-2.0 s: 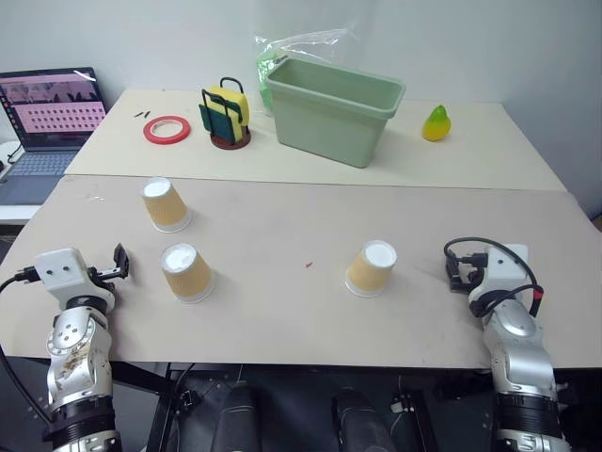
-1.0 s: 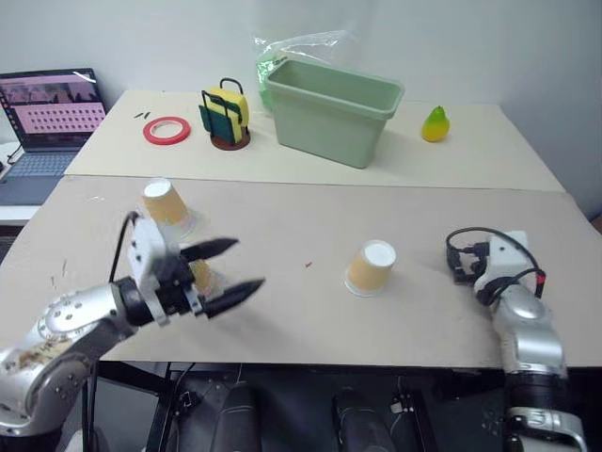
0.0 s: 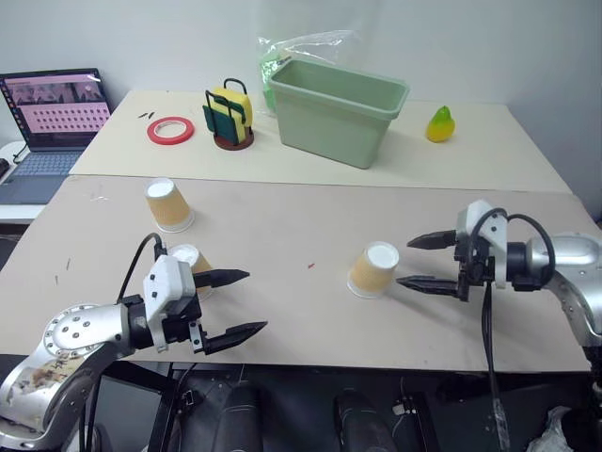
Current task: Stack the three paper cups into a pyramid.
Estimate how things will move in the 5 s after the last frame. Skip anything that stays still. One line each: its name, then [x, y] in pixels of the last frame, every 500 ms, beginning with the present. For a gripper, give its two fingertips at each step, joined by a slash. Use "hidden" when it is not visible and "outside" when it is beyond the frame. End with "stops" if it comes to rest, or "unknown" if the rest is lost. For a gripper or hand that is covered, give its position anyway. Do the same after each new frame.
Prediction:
brown paper cup: [371, 268] [367, 273] [365, 268] [318, 232] [322, 242] stops
brown paper cup: [187, 273] [187, 273] [187, 273] [187, 273] [187, 273] [187, 273] [187, 273] [187, 273] [187, 273] [187, 273] [215, 258]
left gripper: [250, 274]/[268, 322] [250, 273]/[268, 320] [250, 272]/[269, 320] [255, 269]/[274, 317] [255, 268]/[275, 315] [250, 249]/[277, 290] [198, 225]/[243, 258] [98, 292]/[150, 308] [142, 267]/[185, 289] [182, 236]/[217, 263] [216, 230]/[246, 252]
right gripper: [395, 281]/[406, 245] [372, 283]/[380, 244] [362, 272]/[373, 240] [316, 234]/[325, 202] [316, 249]/[323, 212] [354, 161]/[367, 121] [309, 314]/[313, 266] [298, 302]/[303, 263] [307, 294]/[316, 255] [319, 283]/[332, 246] [331, 267]/[347, 231]

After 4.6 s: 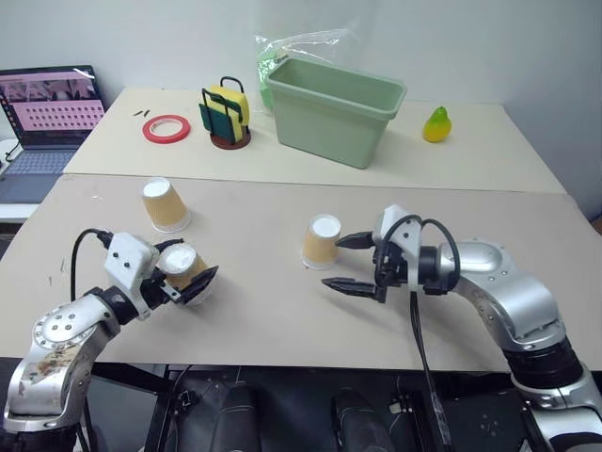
brown paper cup: [185, 273] [222, 254] [260, 235] [276, 239] [290, 238] stops
left gripper: [184, 240]/[219, 266] [224, 227]/[252, 249] [263, 215]/[285, 233] [278, 218]/[300, 237] [291, 218]/[314, 237] [291, 211]/[316, 243] [278, 198]/[303, 232] [162, 229]/[215, 227] [118, 218]/[171, 220] [147, 186]/[187, 193] [152, 182]/[186, 190]
right gripper: [321, 281]/[334, 244] [333, 264]/[350, 228] [346, 247]/[366, 213] [353, 246]/[375, 212] [357, 247]/[381, 214] [358, 246]/[382, 213] [356, 248]/[379, 216] [351, 254]/[371, 222] [350, 258]/[370, 226] [357, 260]/[378, 227] [357, 260]/[379, 227]

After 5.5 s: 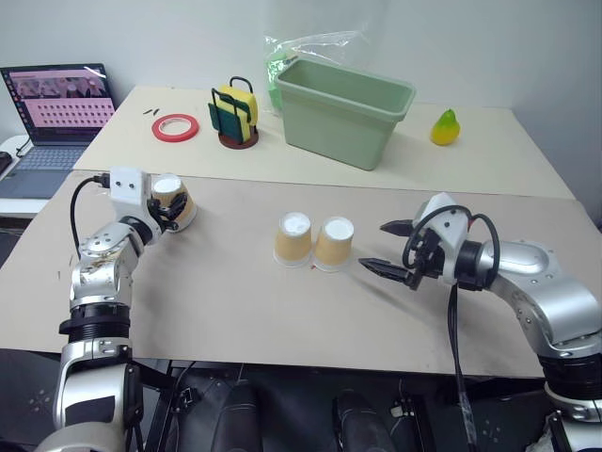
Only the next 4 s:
brown paper cup: [174, 202] [193, 184] [259, 125] [320, 142] [330, 194] [320, 201] stops
left gripper: [158, 185]/[186, 192] [179, 167]/[206, 175] [247, 105]/[275, 120] [318, 122]/[335, 143] [334, 174]/[342, 200] [325, 178]/[332, 207] [320, 161]/[328, 196] [268, 99]/[293, 123] [146, 169]/[190, 171]
right gripper: [357, 260]/[379, 228] [358, 259]/[381, 228] [361, 258]/[385, 227] [371, 258]/[397, 229] [379, 261]/[407, 233] [381, 261]/[408, 233] [382, 260]/[409, 233] [379, 260]/[406, 232] [398, 242]/[433, 220]

